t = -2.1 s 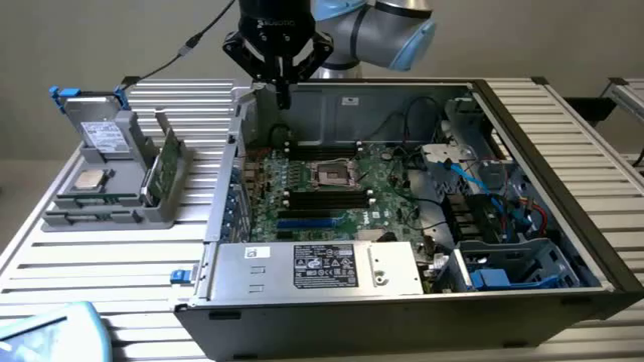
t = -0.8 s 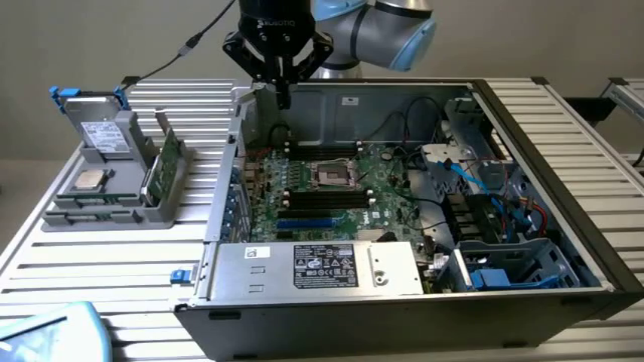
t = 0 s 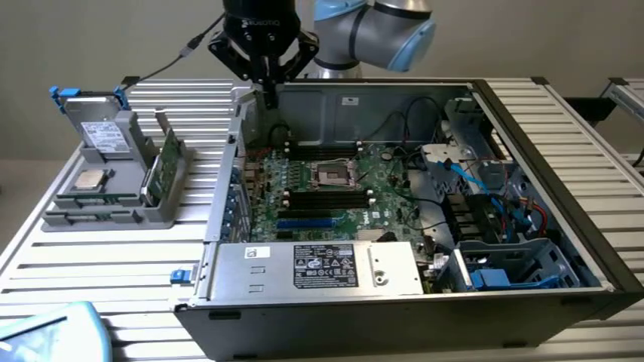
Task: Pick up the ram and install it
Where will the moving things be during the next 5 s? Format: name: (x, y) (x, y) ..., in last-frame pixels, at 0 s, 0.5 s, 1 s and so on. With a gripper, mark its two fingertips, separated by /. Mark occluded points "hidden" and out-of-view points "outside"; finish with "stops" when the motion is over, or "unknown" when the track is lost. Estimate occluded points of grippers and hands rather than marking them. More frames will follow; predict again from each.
gripper: (274, 104)/(274, 104) (257, 103)/(257, 103) (240, 103)/(240, 103) (223, 103)/(223, 102) (205, 102)/(205, 102) (188, 102)/(187, 102) (170, 102)/(169, 102) (152, 102)/(151, 102) (134, 102)/(133, 102) (115, 101)/(115, 101) (97, 101)/(96, 101)

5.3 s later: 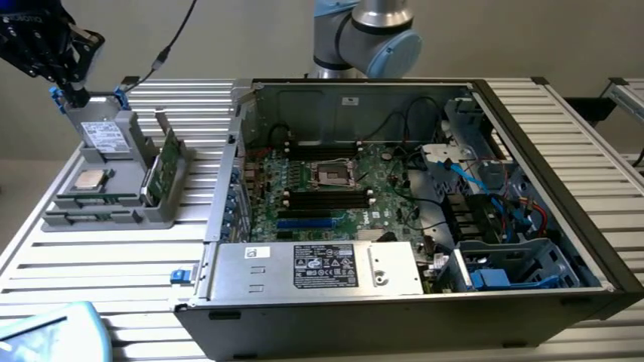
gripper: (86, 101)/(85, 101) (67, 101)/(67, 101) (60, 101)/(60, 101) stops

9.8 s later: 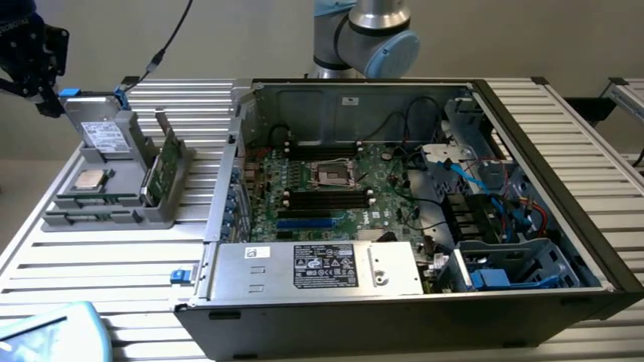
gripper: (54, 111)/(54, 112) (54, 112)/(54, 113) (54, 114)/(54, 114) (55, 115)/(54, 115) (55, 116)/(55, 116) (55, 116)/(55, 116) (57, 113)/(53, 119) (59, 110)/(50, 124) (62, 115)/(53, 130) (63, 121)/(54, 136) (64, 128)/(56, 142)

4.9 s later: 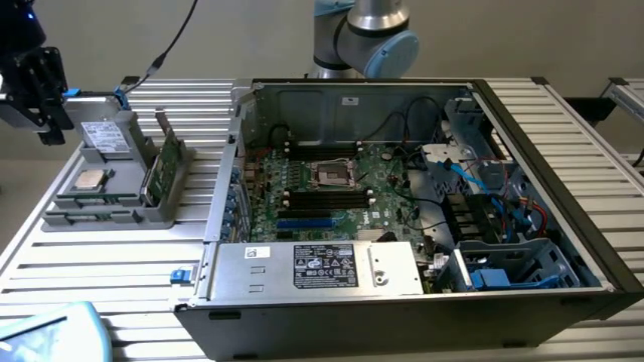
gripper: (64, 126)/(55, 141) (65, 134)/(58, 145) (67, 139)/(61, 150) (71, 144)/(64, 154) (74, 148)/(67, 159) (77, 153)/(70, 163) (79, 157)/(72, 168) (76, 162)/(69, 172) (73, 166)/(66, 177) (73, 173)/(66, 184) (72, 183)/(65, 194)

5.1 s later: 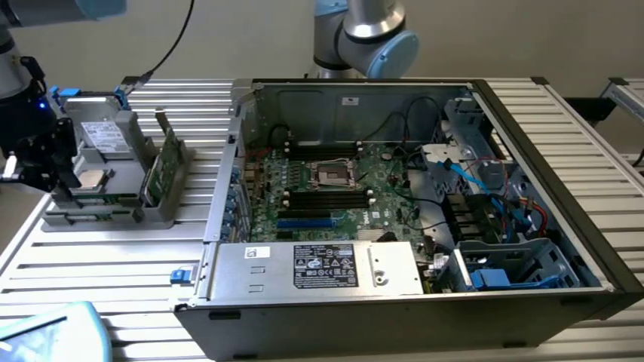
gripper: (72, 185)/(65, 197) (78, 192)/(71, 203) (84, 194)/(77, 205) (88, 197)/(81, 209) (93, 201)/(87, 212) (96, 204)/(90, 215) (98, 206)/(93, 217) (101, 206)/(95, 217) stops

